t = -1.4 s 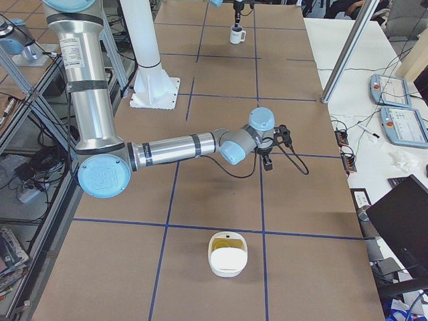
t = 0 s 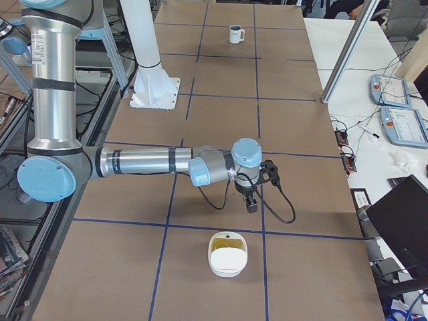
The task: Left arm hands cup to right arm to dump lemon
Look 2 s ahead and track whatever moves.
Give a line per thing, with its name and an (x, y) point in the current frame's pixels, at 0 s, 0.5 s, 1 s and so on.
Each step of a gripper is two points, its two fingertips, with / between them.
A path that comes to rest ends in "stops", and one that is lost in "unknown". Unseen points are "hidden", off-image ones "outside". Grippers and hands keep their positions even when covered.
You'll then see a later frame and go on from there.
robot's left gripper: outside/(239, 5) outside/(234, 0) stops
robot's right gripper: (243, 187)/(250, 208) (229, 194)/(234, 216) (225, 196)/(229, 219) stops

